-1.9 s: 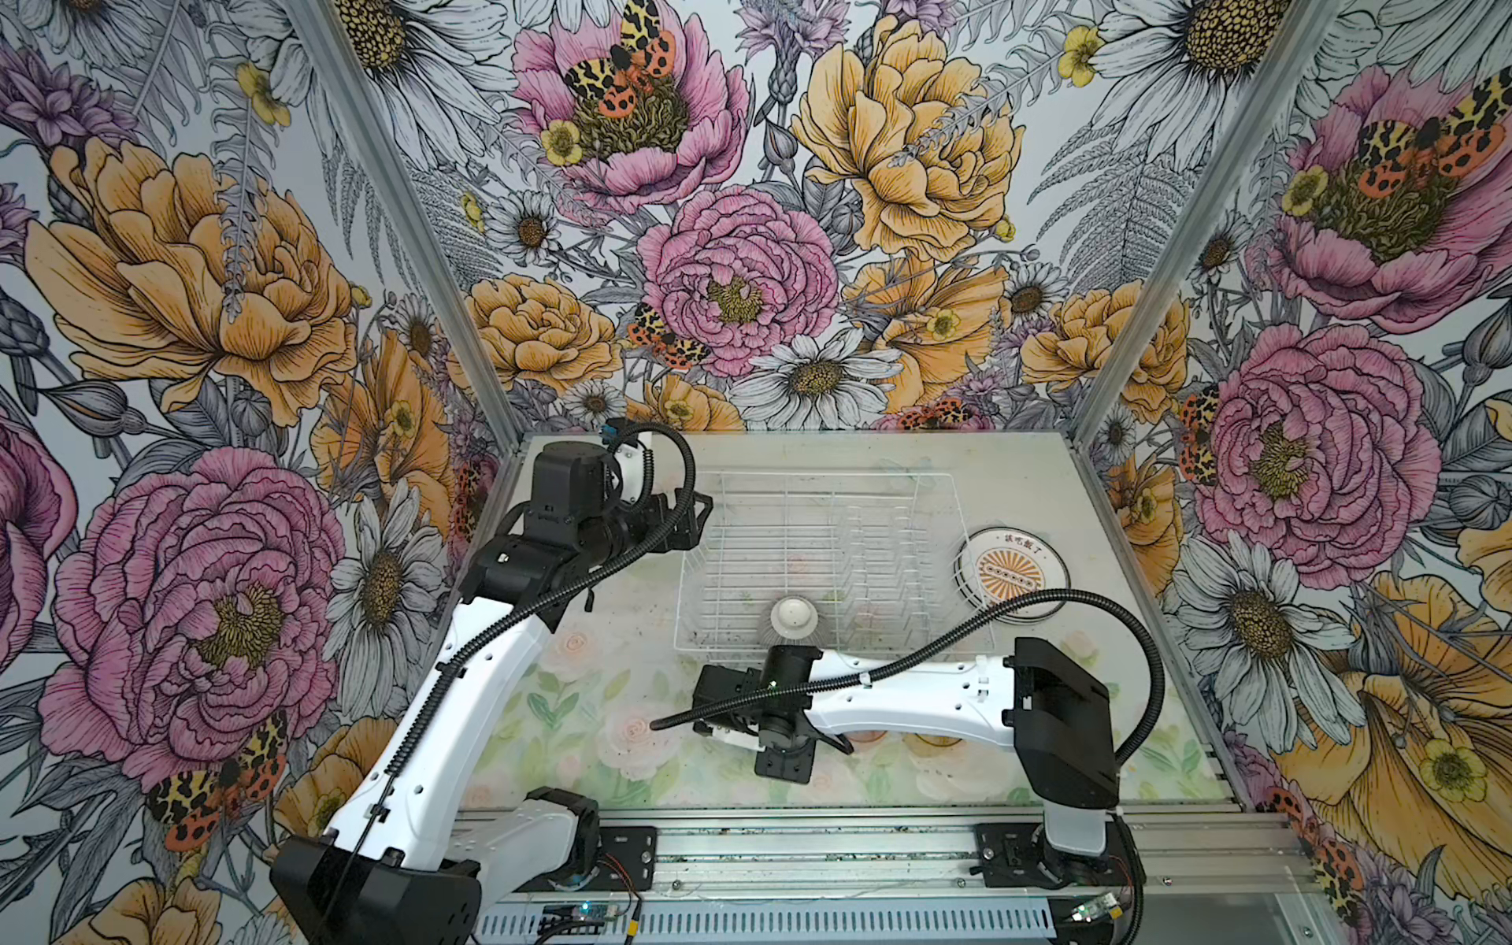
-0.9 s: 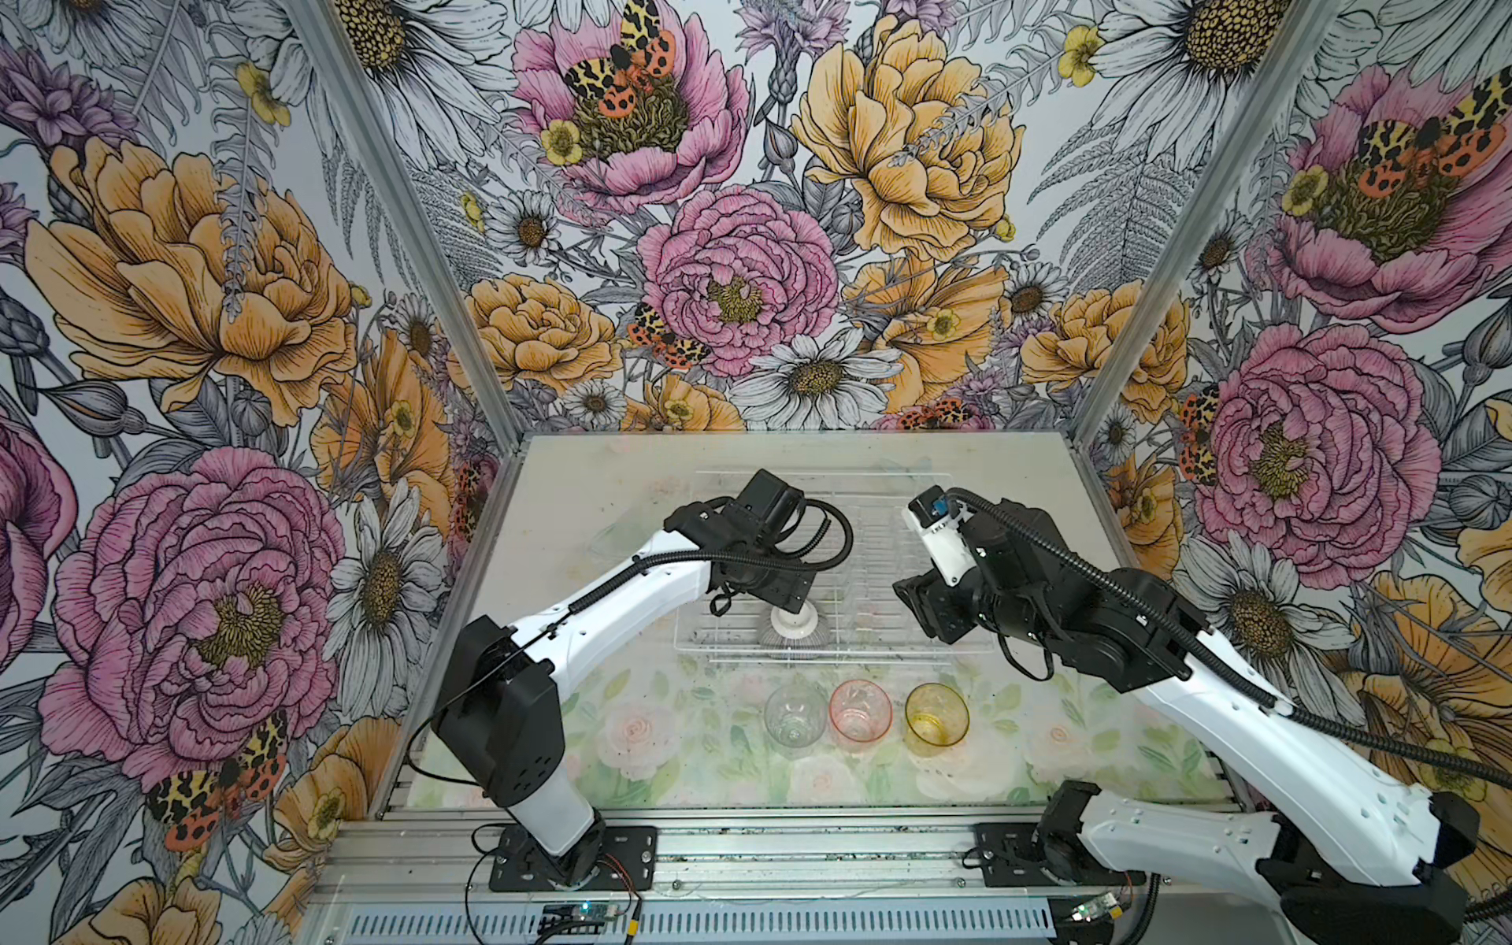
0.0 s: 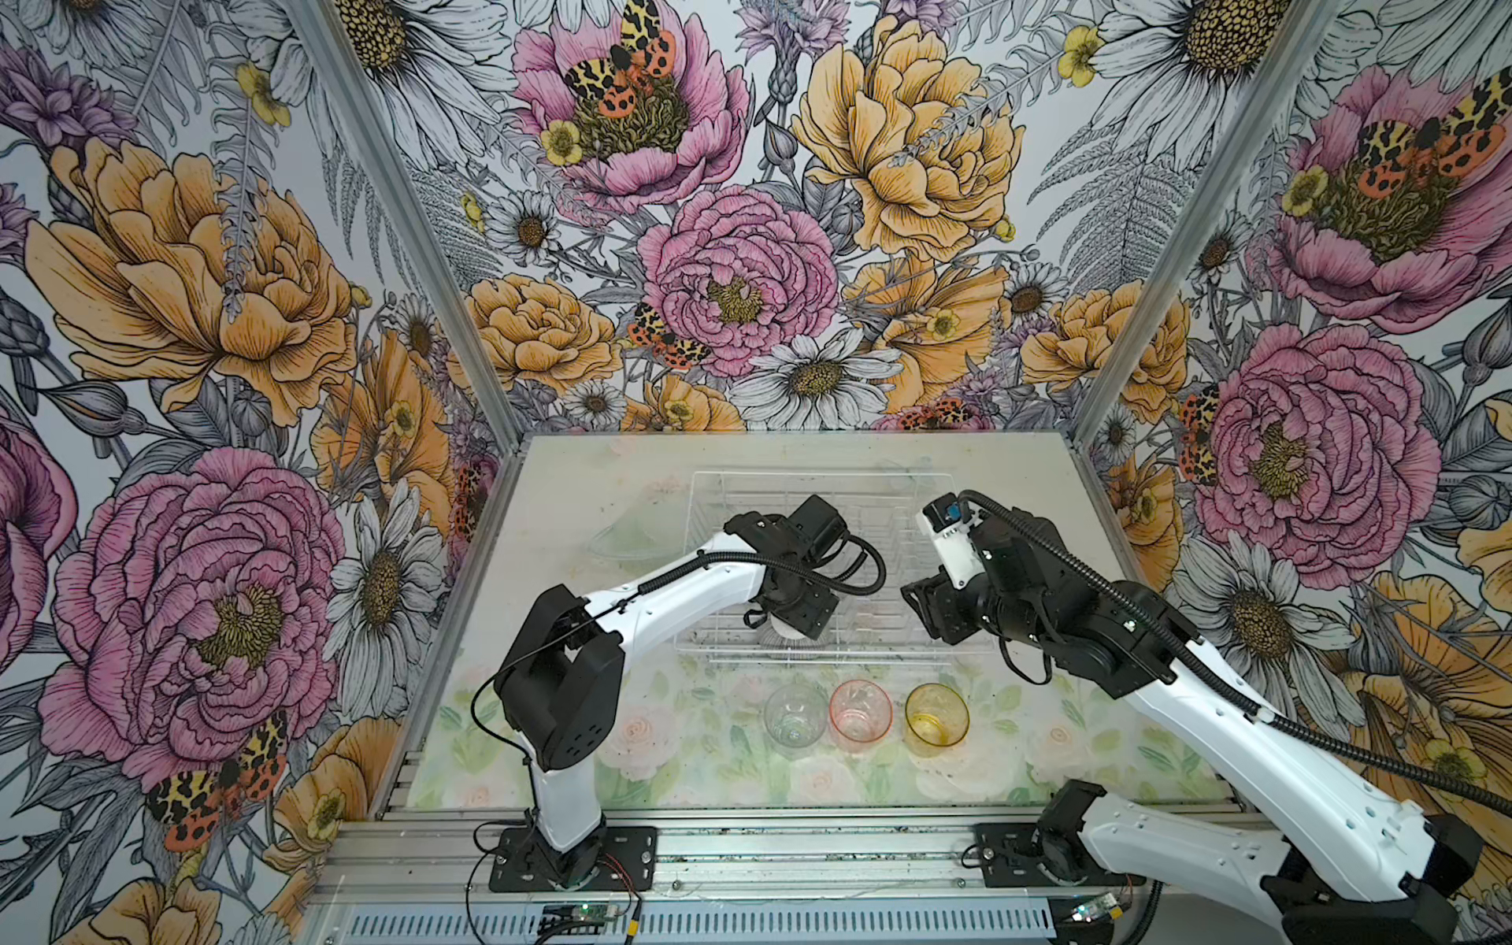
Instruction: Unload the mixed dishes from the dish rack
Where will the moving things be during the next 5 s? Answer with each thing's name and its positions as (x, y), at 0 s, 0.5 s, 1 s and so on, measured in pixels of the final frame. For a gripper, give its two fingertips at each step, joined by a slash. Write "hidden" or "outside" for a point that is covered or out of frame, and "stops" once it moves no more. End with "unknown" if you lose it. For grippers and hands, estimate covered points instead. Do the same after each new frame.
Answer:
robot's left gripper: (774, 597)/(818, 623) (774, 605)/(811, 626) (777, 604)/(806, 619) (771, 591)/(800, 603) (772, 592)/(803, 609) (763, 596)/(807, 621) (771, 602)/(808, 623) (774, 607)/(803, 624) (772, 604)/(797, 618) (766, 590)/(792, 601) (771, 590)/(796, 598)
robot's right gripper: (905, 590)/(942, 571) (910, 589)/(946, 571) (906, 590)/(941, 572) (881, 601)/(913, 588) (894, 590)/(926, 580) (910, 581)/(942, 574) (912, 582)/(944, 576) (912, 582)/(944, 575) (901, 591)/(932, 585) (873, 602)/(897, 599) (848, 615)/(865, 614)

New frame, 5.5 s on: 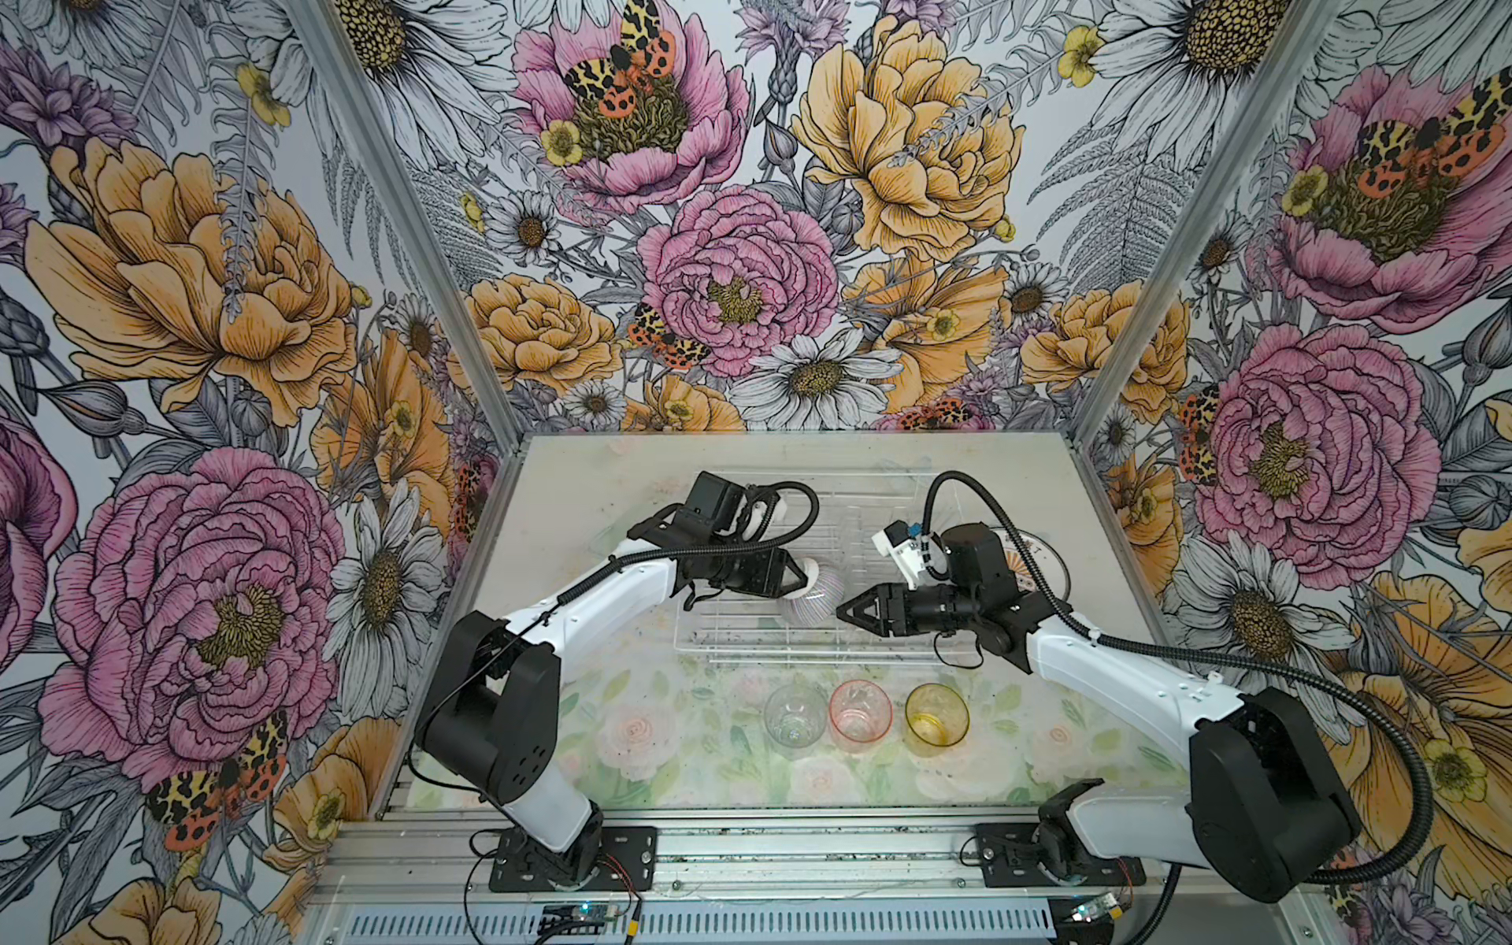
purple striped bowl: (815, 588) (827, 578) (837, 565) (840, 550) (839, 529) (766, 653) (724, 721) stops
robot's left gripper: (781, 579)/(804, 582) (792, 576)/(812, 577) (803, 567)/(820, 567) (803, 568)/(819, 567) (735, 537)/(774, 541) (640, 533)/(690, 529) (611, 530)/(663, 523) stops
robot's right gripper: (838, 613)/(853, 612) (830, 600)/(839, 602) (826, 576)/(828, 577) (829, 562)/(829, 562) (822, 550)/(824, 549) (731, 720)/(733, 712) (734, 773)/(732, 766) (733, 752)/(731, 746) (730, 748)/(728, 742) (732, 756)/(728, 741) (740, 780)/(724, 723)

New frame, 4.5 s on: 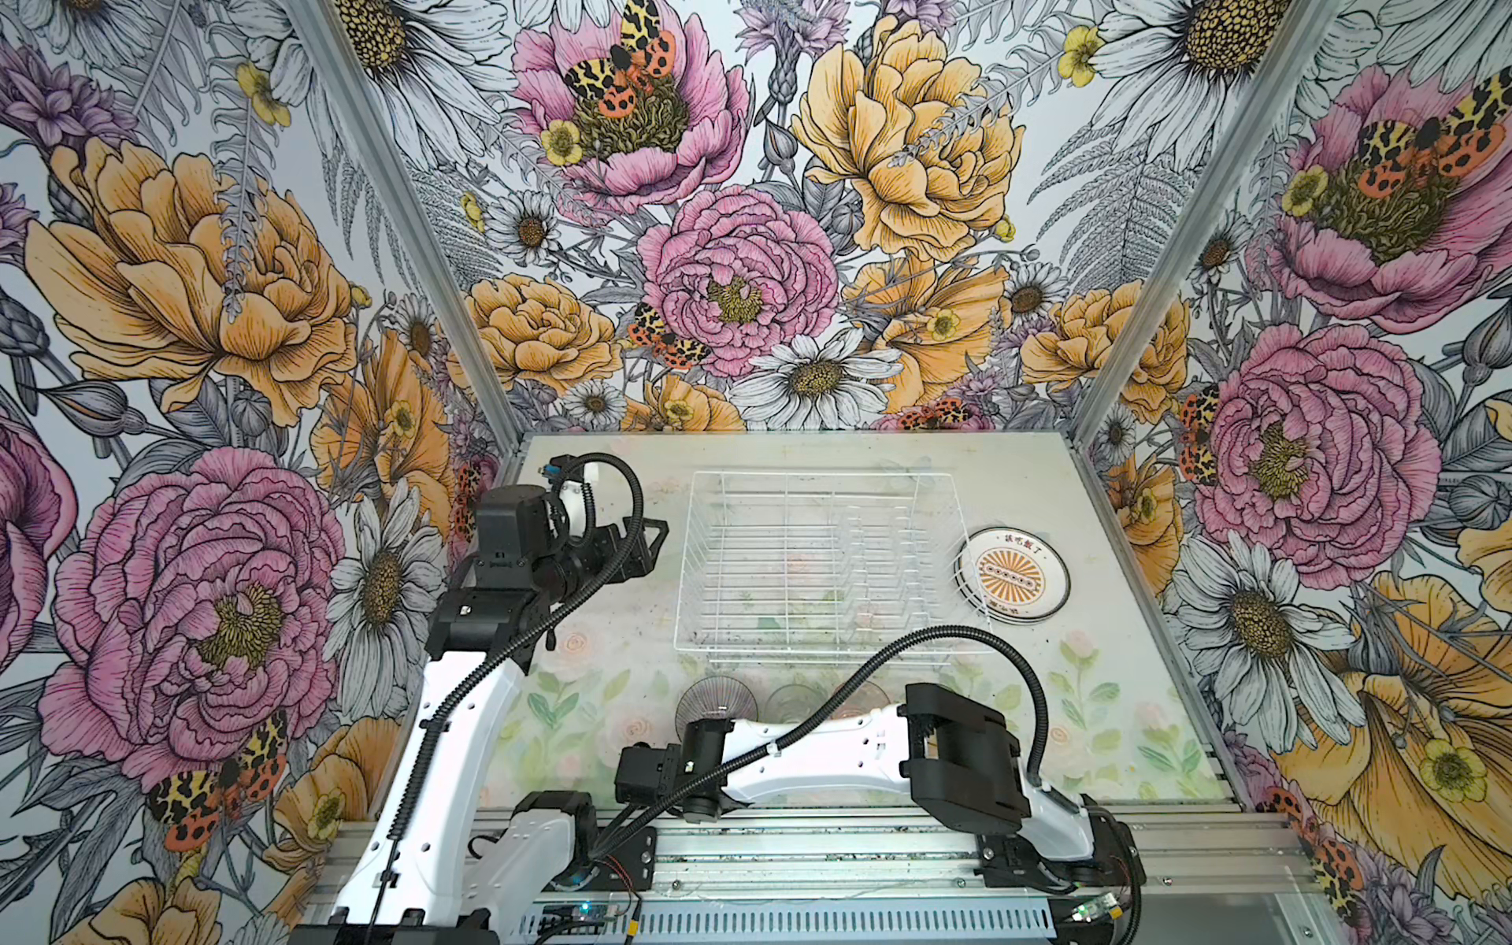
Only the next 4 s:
robot's left gripper: (615, 535)/(665, 528) (616, 536)/(665, 529) (617, 538)/(666, 530) (613, 545)/(668, 538) (577, 575)/(637, 564) (569, 577)/(629, 571) (579, 557)/(638, 556) stops
robot's right gripper: (732, 756)/(728, 741) (740, 780)/(724, 723) (727, 774)/(714, 716) (783, 644)/(807, 581) (1001, 539)/(1068, 537) (1032, 545)/(1093, 562) (1045, 560)/(1103, 582) (1016, 548)/(1077, 566) (998, 546)/(1058, 557)

